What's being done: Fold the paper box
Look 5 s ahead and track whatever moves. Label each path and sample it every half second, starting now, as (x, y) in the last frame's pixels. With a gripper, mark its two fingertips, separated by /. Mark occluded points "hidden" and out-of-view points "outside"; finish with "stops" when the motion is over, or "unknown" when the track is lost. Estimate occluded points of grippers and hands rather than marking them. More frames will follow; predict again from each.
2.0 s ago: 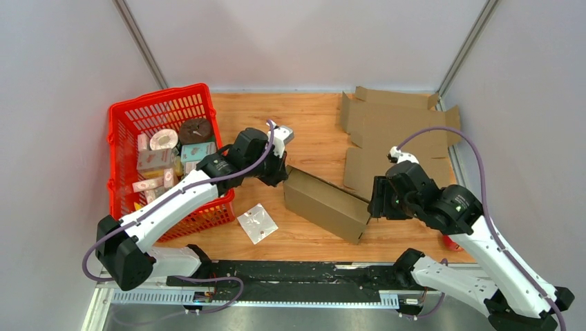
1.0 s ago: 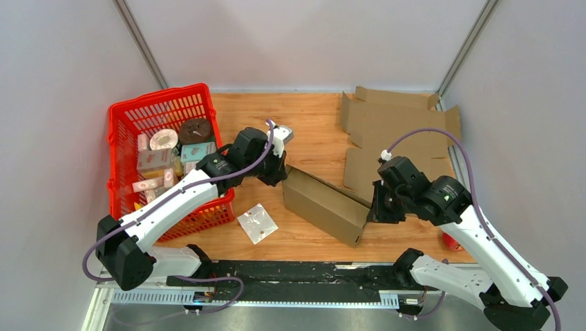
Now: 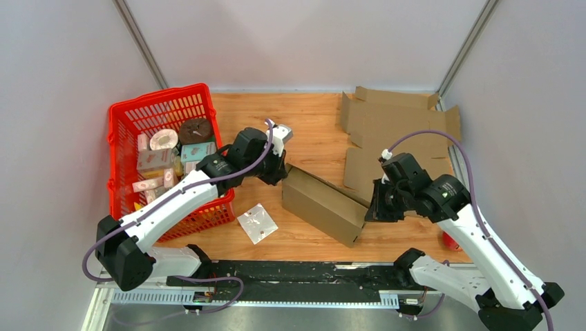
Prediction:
folded brown cardboard box: (325, 206) (318, 200) (320, 198) (320, 196) stops
robot's left gripper: (287, 176)/(287, 176) (279, 175)/(279, 175) (279, 175)/(279, 175) (278, 175)/(278, 175) (270, 179)/(279, 182) (271, 160)/(280, 163) (278, 160)/(282, 161) (280, 172)/(281, 172) (279, 173)/(280, 173) stops
robot's right gripper: (366, 219)/(366, 219) (358, 210)/(359, 210) (353, 192)/(377, 199) (354, 179)/(370, 188) (355, 180)/(367, 187) (354, 180)/(364, 185) (355, 183)/(363, 187) (359, 186)/(369, 190) (354, 174)/(356, 175) (353, 178)/(355, 178) (352, 189)/(353, 190)

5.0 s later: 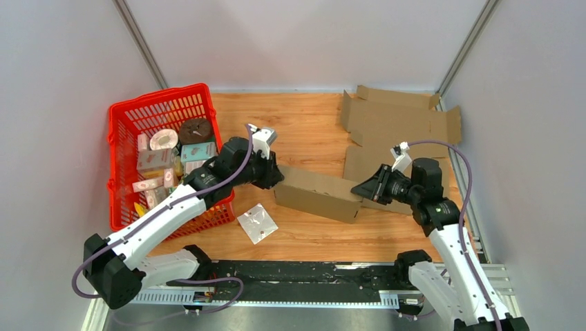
folded brown cardboard box: (318, 194) (317, 194) (316, 193) (316, 194) (314, 194) (308, 176) (292, 102) (279, 120) (267, 134) (258, 121) (260, 122)
robot's left gripper: (280, 175)/(283, 177) (276, 170)/(278, 171) (275, 174)/(277, 175) (263, 162)/(280, 168) (268, 167)/(284, 172) (273, 158)/(283, 159) (250, 75)/(267, 76) (222, 111)/(243, 112) (234, 137)/(252, 140) (236, 152)/(254, 158) (318, 169)/(333, 178)
robot's right gripper: (352, 189)/(353, 189) (355, 189)/(356, 189) (359, 186)/(360, 186) (358, 189)/(366, 195) (350, 188)/(364, 197) (344, 168)/(353, 173) (316, 76)/(331, 81) (304, 139)/(325, 140) (274, 148)/(293, 155) (260, 135)/(279, 142) (380, 157)/(403, 172)

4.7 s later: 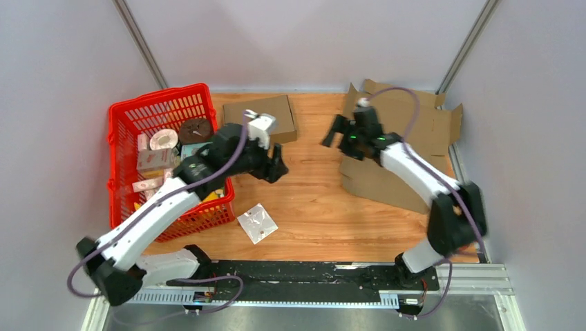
unfolded cardboard box blank: (399, 146) (399, 146) (399, 146) (384, 148) (359, 151) (352, 155) (352, 158) (343, 150) (345, 147) stops
robot's left gripper: (273, 162)/(289, 170) (341, 173)/(356, 181) (339, 184)/(351, 187) (330, 182)/(330, 182) (286, 179)/(286, 179) (289, 182)/(289, 182) (293, 191)/(293, 191) (290, 134)/(306, 139) (289, 114)/(303, 117) (287, 91)/(302, 98) (307, 80)/(318, 83)
robot's right gripper: (322, 143)/(344, 152) (385, 161)/(409, 176) (384, 163)/(409, 176) (382, 167)/(407, 180) (367, 179)/(392, 191) (398, 153)/(413, 173) (409, 122)/(420, 135) (410, 133)/(410, 133) (417, 98)/(417, 98) (409, 107)/(409, 107) (404, 106)/(405, 106)

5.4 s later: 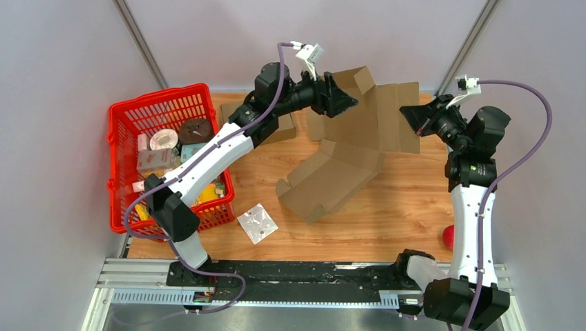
unfolded cardboard box blank: (347, 144) (346, 146) (339, 148) (330, 147) (324, 148) (318, 148) (318, 145) (324, 144) (325, 149) stops
robot's left gripper: (342, 92)/(356, 99) (345, 79)/(362, 82) (354, 83)/(354, 83) (350, 84)/(350, 84) (347, 85)/(347, 85) (347, 83)/(347, 83) (306, 83)/(322, 83) (313, 72)/(327, 90) (317, 63)/(327, 78) (294, 66)/(306, 70) (306, 69)/(308, 70)
robot's right gripper: (402, 106)/(403, 106) (399, 108)/(400, 108) (394, 109)/(408, 108) (355, 103)/(383, 92) (340, 103)/(365, 93) (346, 96)/(351, 94) (362, 98)/(364, 97) (367, 102)/(368, 102) (368, 104)/(369, 104) (375, 102)/(376, 102) (374, 103)/(376, 102)

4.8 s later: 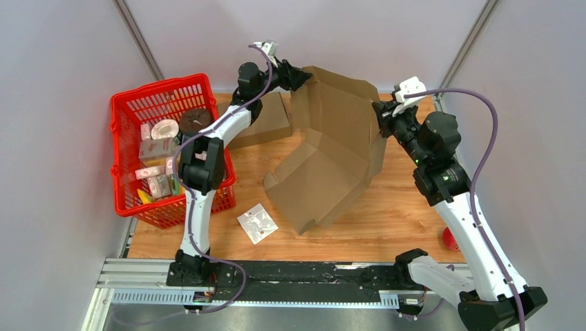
unfolded cardboard box blank: (328, 150) (326, 154) (319, 158) (311, 162) (305, 166) (307, 167) (316, 170) (319, 169) (322, 168) (326, 174) (325, 178)
robot's left gripper: (301, 69)/(310, 73) (302, 76)/(302, 76) (306, 76)/(306, 76) (310, 89)/(310, 89) (311, 93)/(311, 93) (312, 95)/(312, 95) (317, 98)/(317, 98) (330, 102)/(335, 105) (310, 122)/(314, 124) (302, 138)/(311, 142) (301, 138)/(314, 145)
robot's right gripper: (374, 103)/(376, 102) (372, 105)/(385, 100) (366, 104)/(398, 94) (345, 112)/(372, 100) (333, 114)/(358, 103) (335, 122)/(350, 114) (343, 121)/(343, 121) (342, 122)/(342, 122) (355, 125)/(355, 125) (356, 129)/(356, 129) (360, 130)/(360, 130)

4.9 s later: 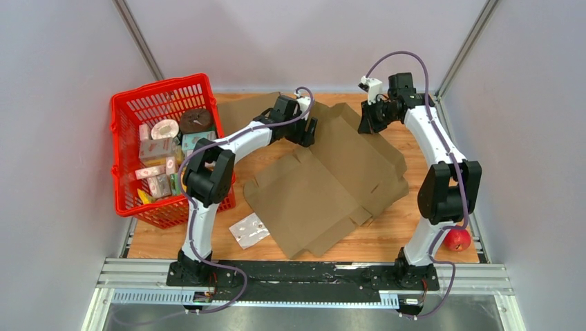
robot's left gripper: (301, 136)/(315, 143) (302, 148)/(310, 152) (309, 153)/(314, 156) (321, 162)/(326, 165) (300, 138)/(315, 145) (303, 154)/(313, 159) (318, 163)/(328, 170) (306, 160)/(318, 169) (303, 96)/(322, 106) (312, 115)/(313, 115) (308, 121)/(308, 121)
robot's right gripper: (360, 131)/(360, 131) (360, 130)/(360, 130) (361, 130)/(361, 130) (358, 126)/(358, 126) (358, 126)/(358, 126) (357, 126)/(357, 126) (350, 127)/(350, 127) (347, 131)/(348, 131) (344, 133)/(344, 133) (343, 134)/(344, 133) (343, 114)/(371, 113)

